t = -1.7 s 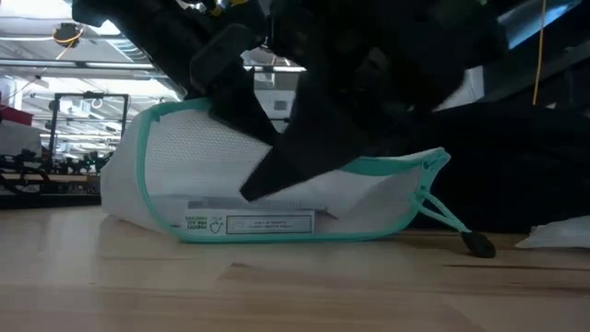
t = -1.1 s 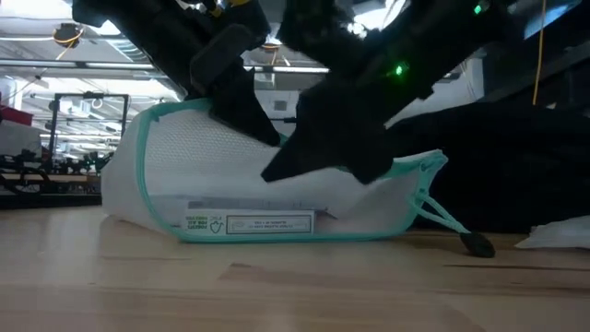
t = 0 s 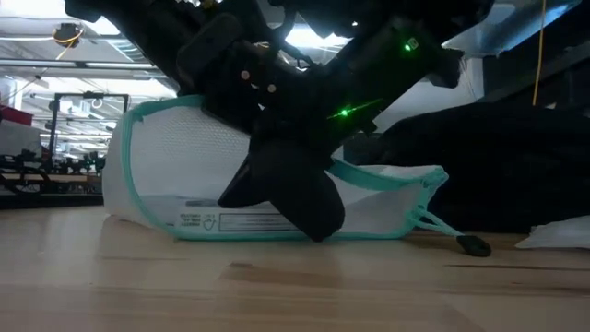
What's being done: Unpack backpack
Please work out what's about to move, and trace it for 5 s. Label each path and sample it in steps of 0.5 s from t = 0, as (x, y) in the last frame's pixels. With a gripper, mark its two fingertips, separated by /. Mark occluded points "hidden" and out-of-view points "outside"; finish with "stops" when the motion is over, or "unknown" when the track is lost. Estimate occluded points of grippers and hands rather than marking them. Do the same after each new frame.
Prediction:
white mesh pouch with teal zipper: (257, 179) (249, 187) (250, 182) (246, 180) (239, 180) (235, 181) stops
white cardboard box with printed label: (244, 218) (263, 225) (269, 222) (270, 220) (271, 220) (270, 220) (284, 221) (362, 164) (456, 93) hidden hidden
flat white box with red and purple print: (214, 207) (257, 205) (260, 207) (257, 207) (256, 207) (256, 207) (260, 209) stops
robot's right gripper: (223, 201)/(223, 201) (229, 202)/(229, 202) (252, 155)/(251, 154) (252, 183)/(255, 178) (276, 224)/(271, 209) (280, 231)/(271, 221) (283, 229)/(273, 221) (313, 130)/(294, 151) outside/(380, 55) outside/(550, 93) outside

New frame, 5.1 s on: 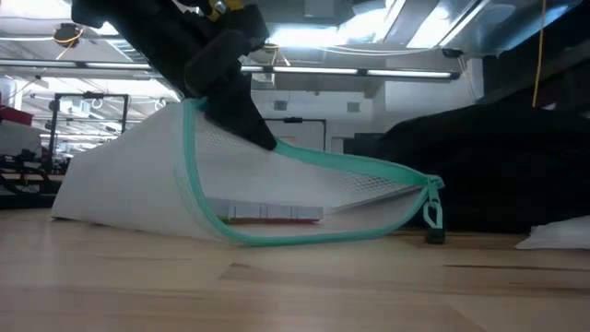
white mesh pouch with teal zipper: (234, 183) (234, 183) (234, 183) (235, 181) (235, 179) (233, 173) (230, 168) (221, 160) (212, 152) (207, 150) (206, 153)
robot's left gripper: (274, 145)/(274, 145) (274, 145)/(274, 145) (274, 145)/(274, 145) (274, 145)/(274, 145) (279, 141)/(279, 141) (281, 138)/(281, 138) (293, 120)/(293, 120) (305, 102)/(305, 102) (323, 56)/(323, 56) (319, 63)/(319, 63) (311, 83)/(316, 65)
robot's right gripper: outside outside outside outside outside outside/(390, 63) (270, 172)/(280, 179) (244, 155)/(266, 156) (259, 163)/(267, 139) (266, 183)/(267, 142) (265, 181)/(269, 143)

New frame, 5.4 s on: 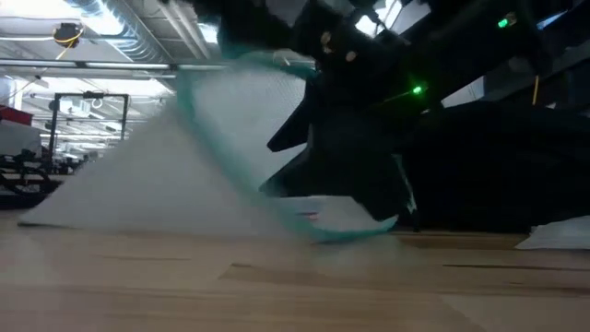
white mesh pouch with teal zipper: (219, 166) (215, 166) (208, 166) (197, 165) (191, 169) (199, 182) (203, 184) (207, 189) stops
flat white box with red and purple print: (272, 209) (266, 208) (258, 206) (248, 204) (236, 204) hidden hidden (238, 206) stops
robot's left gripper: (311, 41)/outside (227, 88)/(222, 81) (153, 160)/(146, 176) (150, 171)/(145, 190) (140, 197)/(137, 216) (144, 200)/(143, 216) stops
robot's right gripper: (263, 176)/(270, 139) (248, 155)/(263, 125) (230, 167)/(245, 150) (205, 172)/(223, 159) (178, 175)/(211, 166) (203, 211)/(227, 199) (238, 228)/(255, 214) (308, 240)/(315, 223) (327, 223)/(330, 203) (271, 201)/(288, 196) (268, 162)/(290, 173)

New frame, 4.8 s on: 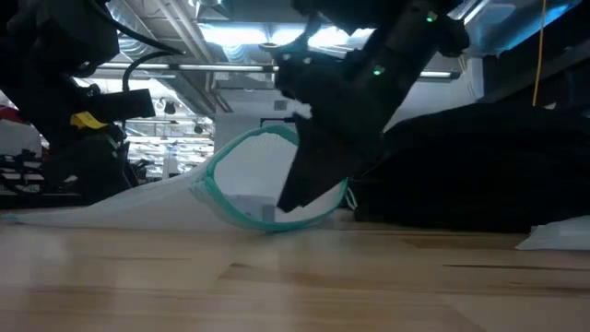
white USB charger: (257, 212) (257, 212) (257, 212) (259, 212) (257, 211) (253, 210) (245, 209) (238, 209) (242, 209) stops
robot's right gripper: (283, 195)/(299, 195) (259, 159)/(286, 171) (236, 179)/(268, 185) (237, 191)/(264, 194) (257, 211)/(273, 208) (245, 173)/(263, 189) (210, 146)/(251, 166) (198, 178)/(245, 188) (230, 208)/(278, 210) (212, 189)/(250, 195) (220, 193)/(255, 195)

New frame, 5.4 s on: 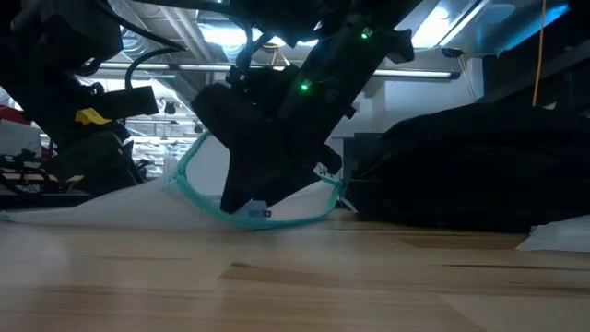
white USB charger: (246, 207) (281, 198) (315, 188) (472, 147) (537, 119) (531, 141) (523, 197) (518, 208) (514, 208) (508, 225) (505, 233)
robot's right gripper: (226, 200)/(252, 201) (245, 204)/(262, 203) (319, 175)/(328, 173) (495, 135)/(488, 134) (564, 63)/(545, 79) outside/(547, 137) (564, 194)/(516, 194) (562, 182)/(515, 188) (560, 184)/(512, 190) (536, 172)/(485, 181) (347, 152)/(349, 163)

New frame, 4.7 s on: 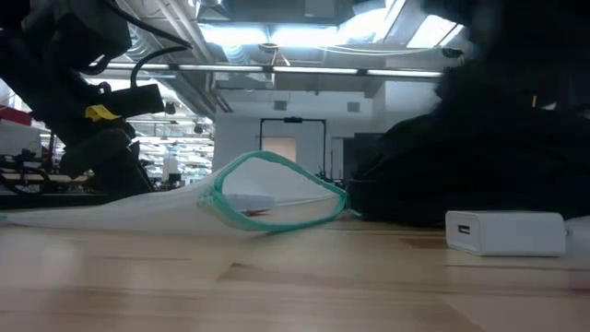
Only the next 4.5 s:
white mesh pouch with teal zipper: (205, 198) (205, 198) (205, 194) (207, 197) (210, 200) (212, 194) (214, 187) (211, 192) (206, 204) (204, 210)
flat white box with red and purple print: (238, 206) (238, 206) (235, 206) hidden hidden hidden hidden hidden (281, 215) (325, 217)
robot's left gripper: (157, 195)/(160, 209) (158, 194)/(161, 208) (162, 192)/(163, 207) (193, 187)/(184, 206) (211, 195)/(212, 211) (212, 220)/(216, 235) stops
robot's right gripper: (431, 111)/(414, 134) (299, 157)/(308, 168) (228, 169)/(246, 170) (242, 187)/(257, 185) (242, 188)/(256, 186) (265, 193)/(279, 194) (245, 161)/(265, 164) (254, 177)/(277, 174) (274, 194)/(294, 186) (350, 191)/(359, 180)

